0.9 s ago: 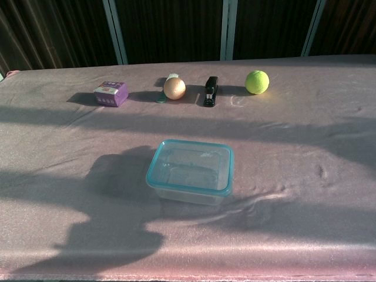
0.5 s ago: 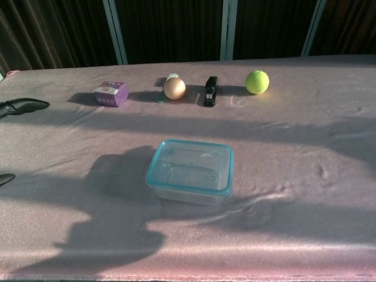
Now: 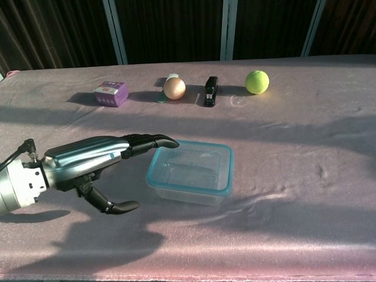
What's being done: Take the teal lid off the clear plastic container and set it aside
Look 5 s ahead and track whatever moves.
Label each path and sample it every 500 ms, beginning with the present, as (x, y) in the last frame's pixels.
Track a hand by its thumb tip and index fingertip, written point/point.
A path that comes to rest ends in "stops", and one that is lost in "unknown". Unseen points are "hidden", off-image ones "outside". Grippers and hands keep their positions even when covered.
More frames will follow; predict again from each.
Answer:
teal plastic lid: (191, 166) (191, 166) (196, 162) (207, 165) (212, 167) (210, 165) (206, 164) (203, 164) (201, 164) (199, 163) (199, 162)
clear plastic container: (191, 174) (191, 174) (196, 171) (206, 173) (211, 175) (210, 173) (206, 172) (202, 172) (201, 172) stops
left robot hand: (139, 204)/(179, 145) (162, 190)/(195, 136) (170, 191)/(202, 138) (181, 196)/(211, 139) (187, 199)/(214, 139) (185, 197)/(212, 137) (181, 196)/(207, 136) (178, 196)/(204, 136) (177, 196)/(203, 137) (176, 197)/(201, 138) (175, 197)/(199, 139)
right robot hand: outside outside outside (375, 176)/(341, 116) (335, 187)/(301, 140) (275, 200)/(246, 168) (247, 197)/(228, 174) (241, 194)/(227, 175) (237, 192)/(224, 173) (235, 189)/(223, 169) (235, 181)/(222, 160)

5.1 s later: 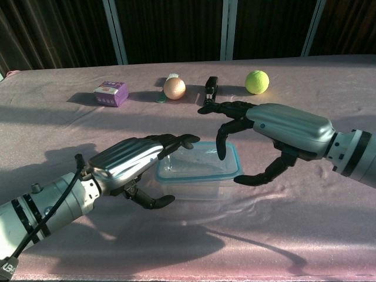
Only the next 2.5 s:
teal plastic lid: (199, 162) (209, 159) (209, 160) (216, 140) (281, 114) (295, 143)
clear plastic container: (199, 172) (211, 175) (212, 177) (214, 181) stops
left robot hand: (175, 197)/(199, 139) (175, 200)/(204, 141) (172, 193)/(200, 133) (166, 168)/(190, 103) (99, 149)/(123, 83) (26, 160)/(46, 104)
right robot hand: (234, 179)/(222, 159) (229, 162)/(217, 147) (223, 166)/(224, 157) (227, 143)/(235, 136) (287, 118)/(293, 112) (319, 163)/(278, 107)

